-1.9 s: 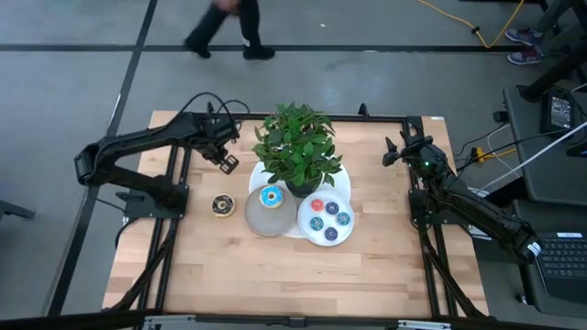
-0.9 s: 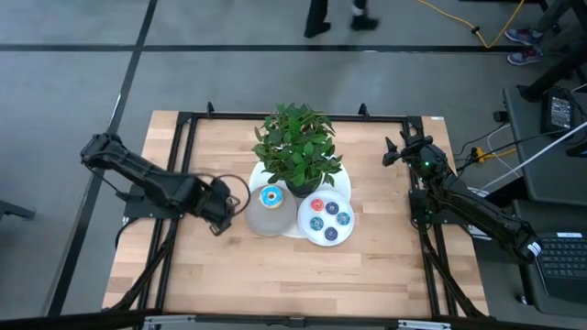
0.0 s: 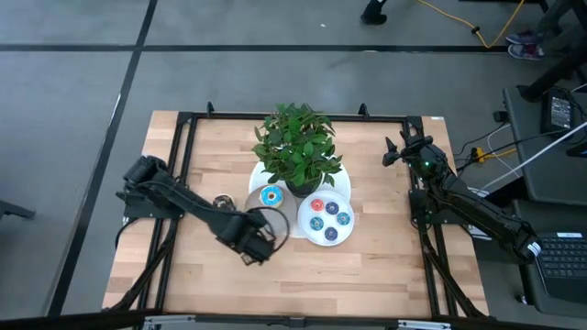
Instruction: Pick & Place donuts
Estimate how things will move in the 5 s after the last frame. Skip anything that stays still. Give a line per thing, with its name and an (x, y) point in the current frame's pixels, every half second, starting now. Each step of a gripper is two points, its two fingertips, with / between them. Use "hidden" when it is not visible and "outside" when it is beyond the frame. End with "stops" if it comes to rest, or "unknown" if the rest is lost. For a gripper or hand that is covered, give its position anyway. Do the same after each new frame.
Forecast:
robot's left gripper: (242, 233)/(243, 233) (273, 225)/(273, 225) (279, 221)/(280, 222) (283, 224)/(283, 224) (281, 222)/(284, 227) (276, 219)/(282, 231) (283, 225)/(290, 237) (277, 244)/(286, 256) (268, 255)/(278, 265) (244, 253)/(253, 262) (231, 235)/(238, 244)

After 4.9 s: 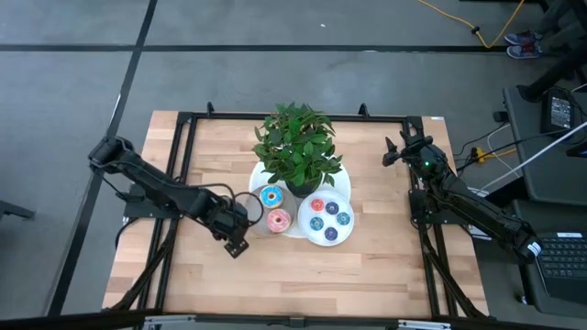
robot's left gripper: (232, 238)/(240, 248) (225, 221)/(232, 229) (221, 203)/(229, 210) (216, 192)/(225, 199) (214, 194)/(223, 201) (216, 197)/(224, 203) (218, 201)/(221, 204) (218, 205)/(219, 205) (219, 209)/(220, 210) (212, 230)/(213, 231) (204, 242)/(204, 243)

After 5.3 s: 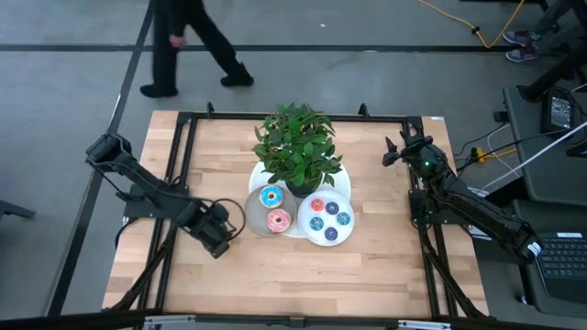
chocolate frosted donut: hidden (239, 227) (249, 217) (254, 218) (259, 218) stops
robot's left gripper: (212, 238)/(212, 239) (236, 222)/(237, 223) (245, 213)/(246, 213) (250, 213)/(251, 214) (256, 213)/(257, 214) (255, 215)/(257, 217) (252, 213)/(259, 218) (252, 212)/(260, 218) (248, 214)/(254, 221) (240, 218)/(244, 226) (235, 206)/(239, 219)

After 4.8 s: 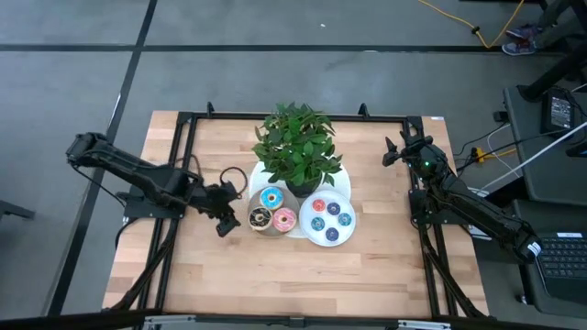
robot's left gripper: (236, 214)/(241, 225) (233, 189)/(237, 204) (227, 178)/(229, 194) (227, 171)/(227, 187) (228, 164)/(232, 179) (231, 169)/(232, 188) stops

